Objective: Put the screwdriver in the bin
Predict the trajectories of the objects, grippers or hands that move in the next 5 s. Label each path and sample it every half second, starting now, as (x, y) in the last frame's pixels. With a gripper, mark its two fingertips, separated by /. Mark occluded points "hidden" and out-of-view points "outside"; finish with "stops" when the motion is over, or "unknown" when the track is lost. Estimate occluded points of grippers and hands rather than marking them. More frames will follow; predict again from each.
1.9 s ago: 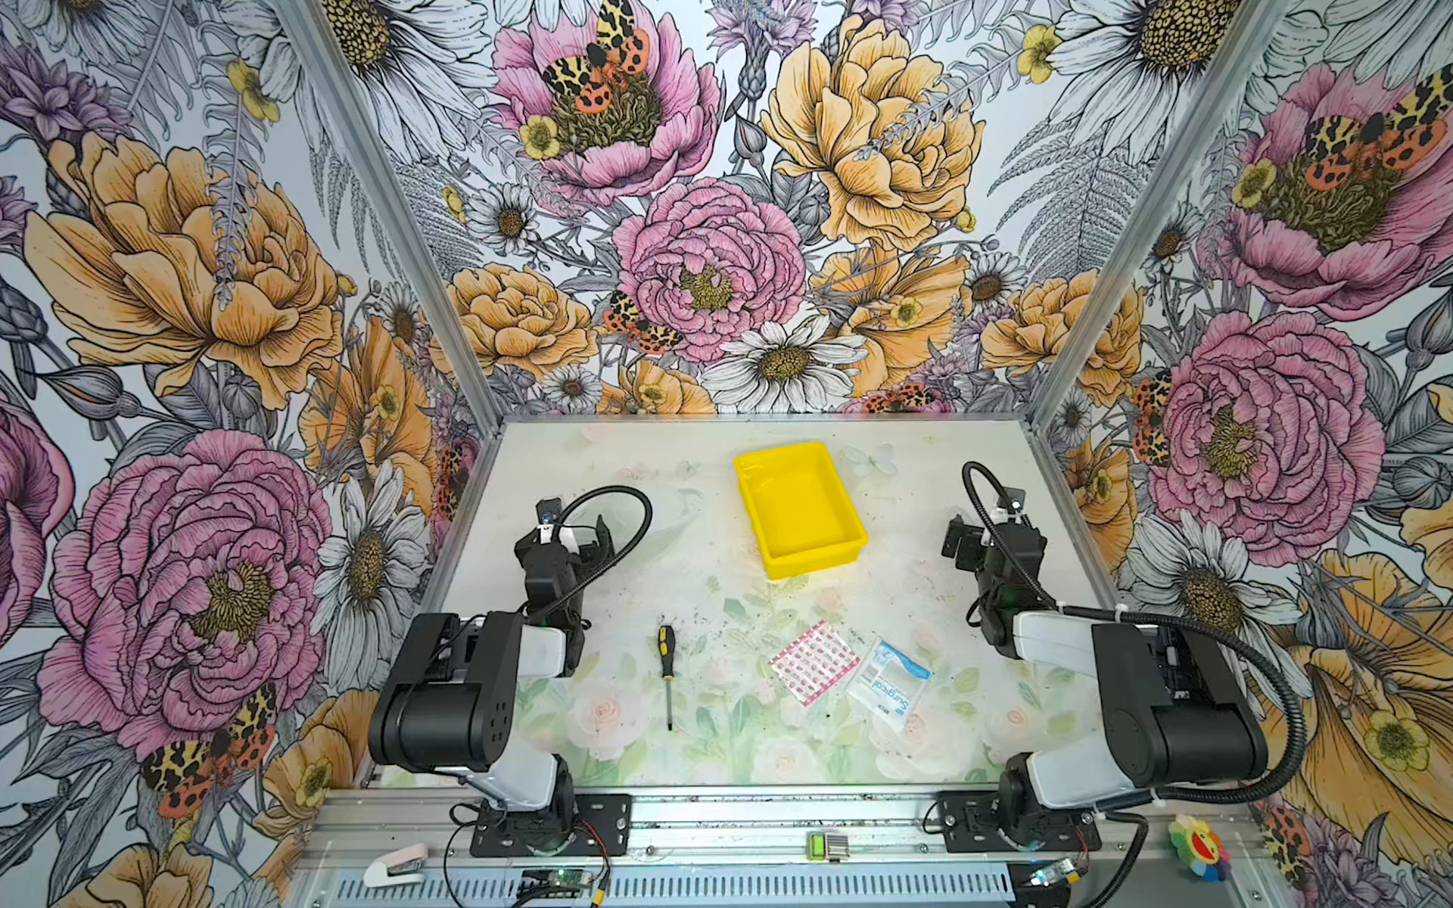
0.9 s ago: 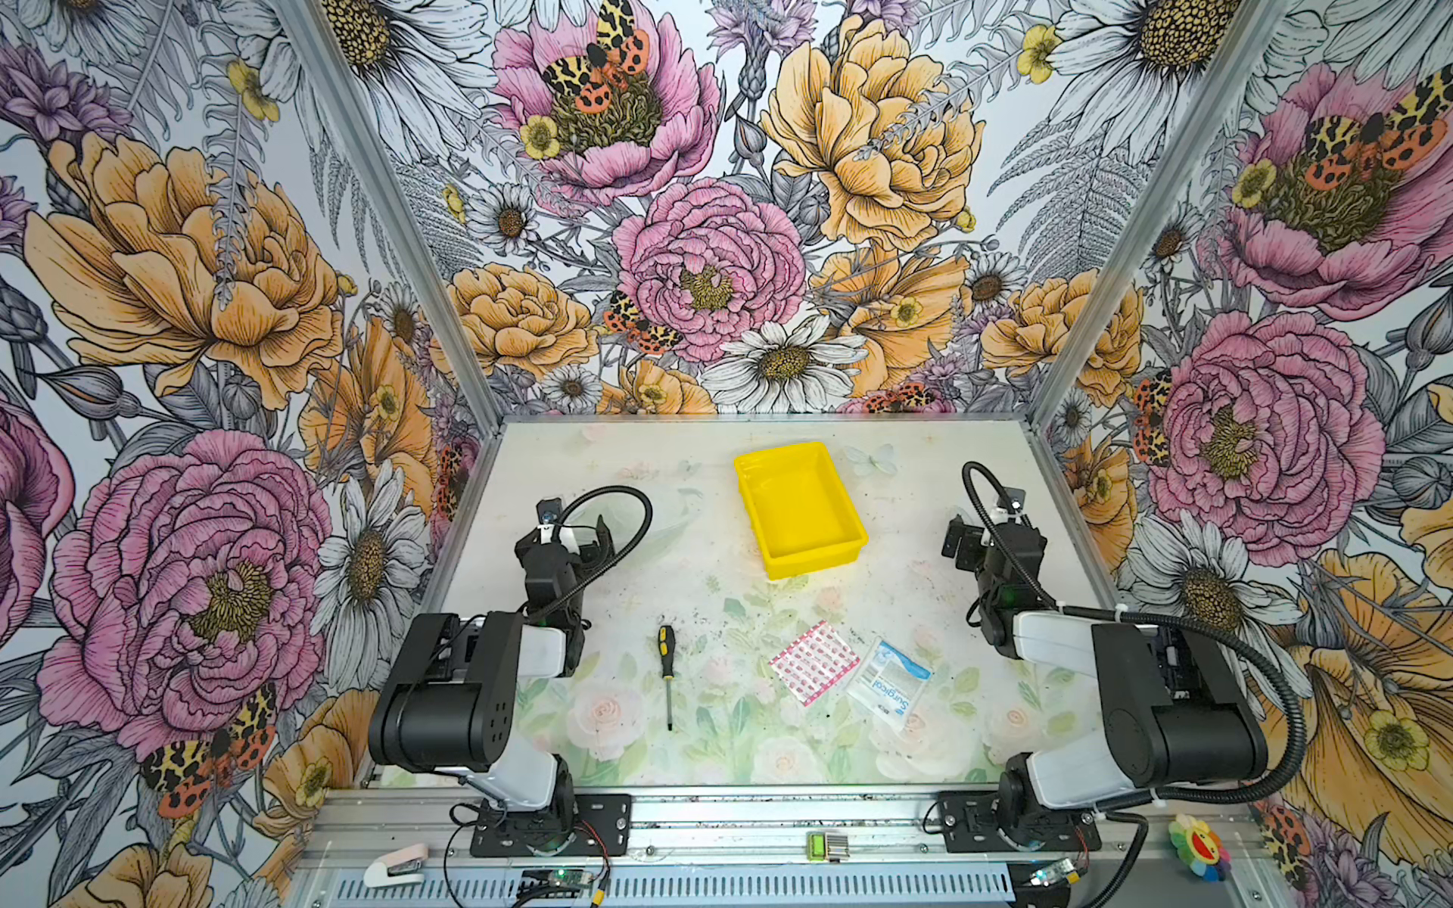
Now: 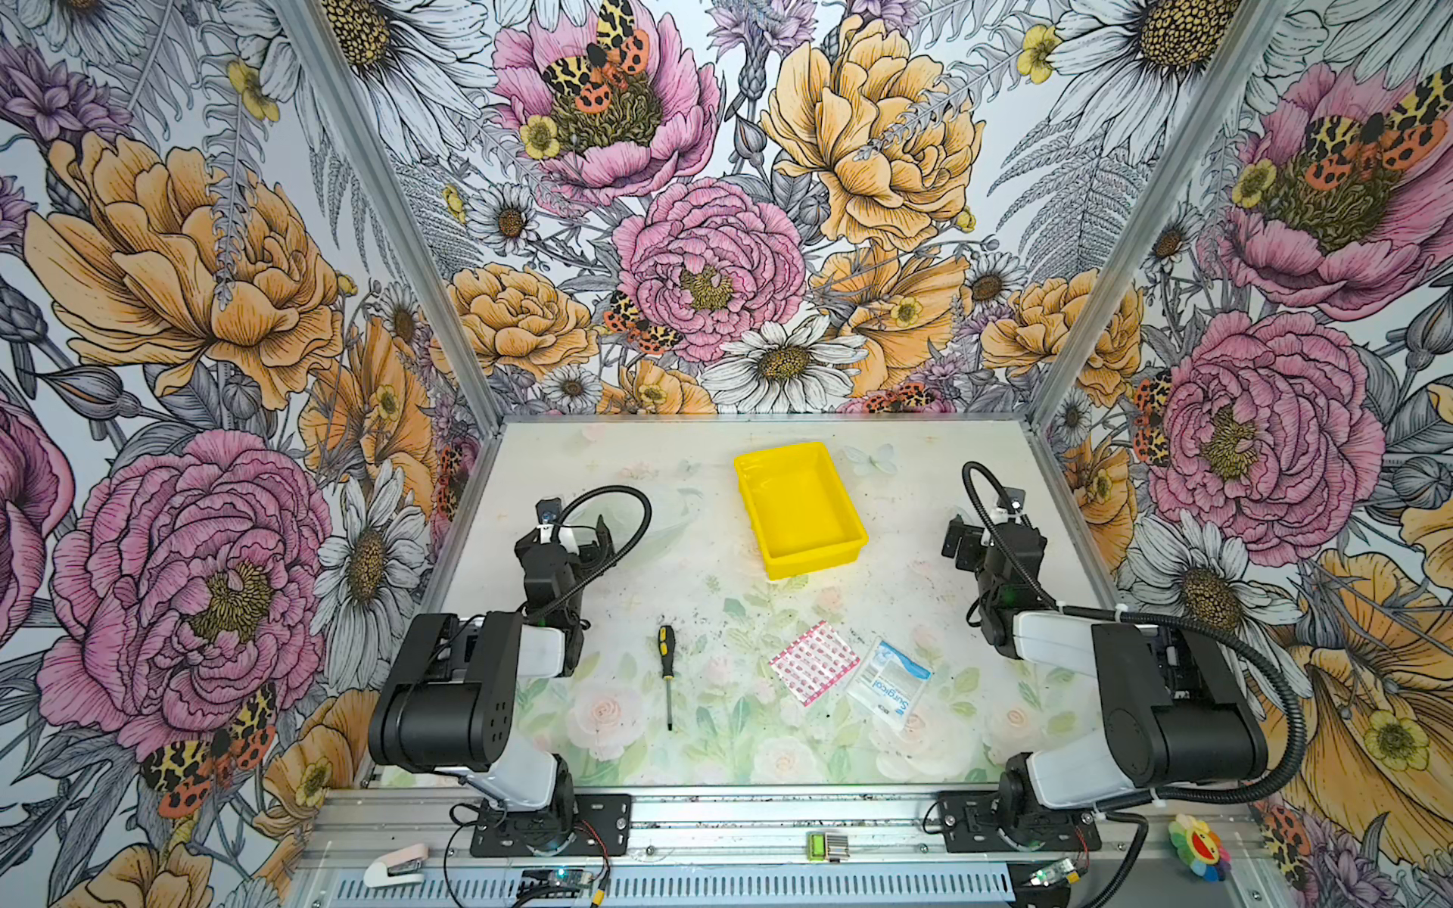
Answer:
black and yellow screwdriver: (668, 665) (668, 665) (668, 665) (668, 665) (668, 665) (668, 665) (668, 665) (668, 665) (668, 665) (666, 665) (680, 622)
left gripper: (540, 522)/(602, 515) (531, 511)/(593, 505) (520, 506)/(582, 499) (528, 513)/(588, 508) (577, 547)/(633, 542) (618, 579)/(674, 572) (636, 604)/(690, 597) (640, 641)/(689, 631) (643, 662)/(685, 652) (652, 656)/(674, 650) (668, 612)/(687, 608)
right gripper: (956, 515)/(1015, 518) (959, 512)/(1018, 516) (959, 506)/(1016, 512) (934, 503)/(987, 511) (851, 526)/(898, 526) (802, 560)/(842, 557) (784, 594)/(823, 624) (778, 603)/(819, 635) (773, 608)/(817, 640) (774, 607)/(817, 638) (780, 595)/(823, 629)

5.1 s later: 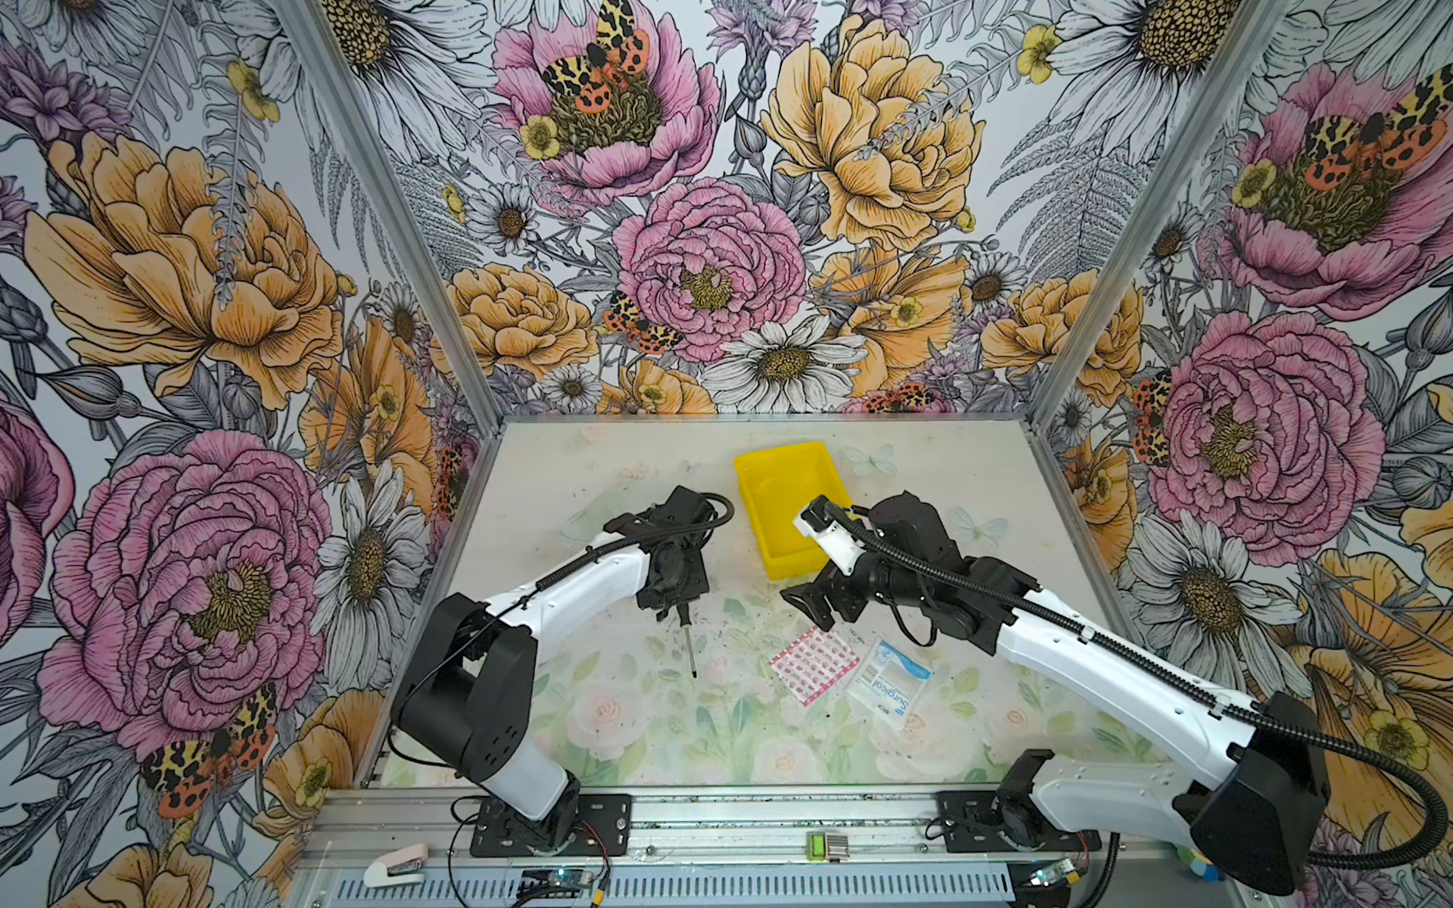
black and yellow screwdriver: (683, 611) (726, 535) (763, 493) (775, 491) (779, 505) stops
left gripper: (672, 602)/(690, 597) (715, 530)/(733, 526) (754, 489)/(770, 484) (766, 486)/(781, 482) (768, 499)/(784, 494) (770, 506)/(785, 502) (769, 508)/(788, 501) (765, 514)/(797, 498) (764, 505)/(799, 492) (756, 505)/(793, 491) (719, 529)/(761, 515)
right gripper: (781, 592)/(824, 627) (818, 554)/(854, 593) (831, 546)/(865, 587) (840, 549)/(872, 590) (843, 547)/(874, 588) (845, 547)/(876, 588) (847, 547)/(876, 590) (847, 547)/(876, 590) (849, 546)/(878, 590) (857, 541)/(886, 587) (869, 534)/(892, 581)

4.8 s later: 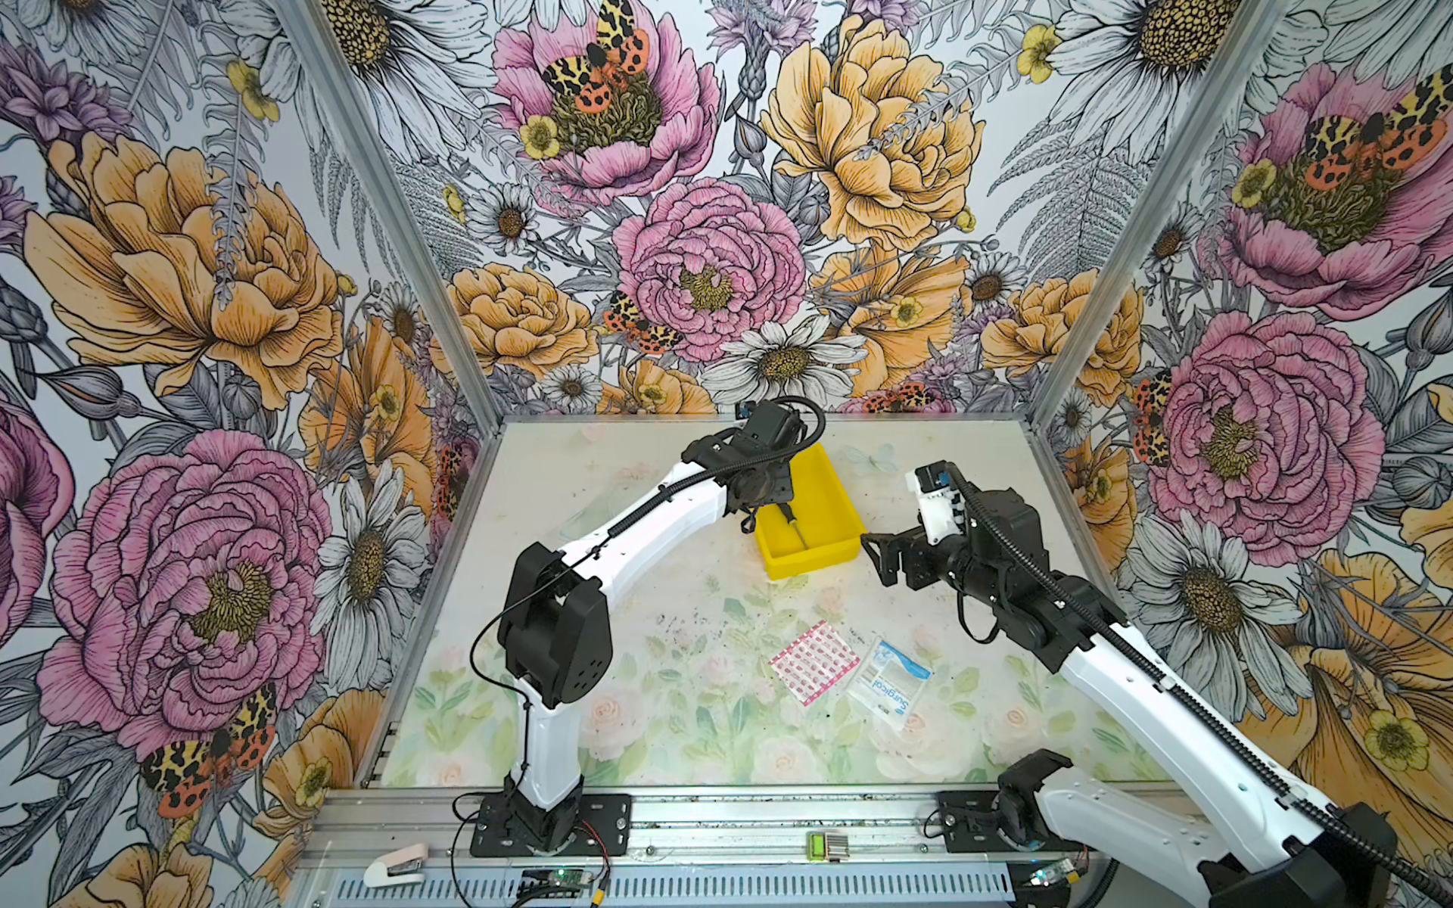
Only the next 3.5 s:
left gripper: (747, 527)/(785, 511) (664, 533)/(711, 523) (624, 548)/(678, 543) (569, 552)/(629, 549) (531, 558)/(594, 551) (521, 545)/(585, 536) (530, 528)/(592, 520) (536, 522)/(597, 515)
right gripper: (860, 538)/(888, 586) (886, 526)/(901, 570) (911, 527)/(935, 559) (932, 521)/(973, 535) (944, 513)/(996, 518) (953, 510)/(1012, 515) (954, 517)/(1014, 520) (953, 522)/(1013, 524)

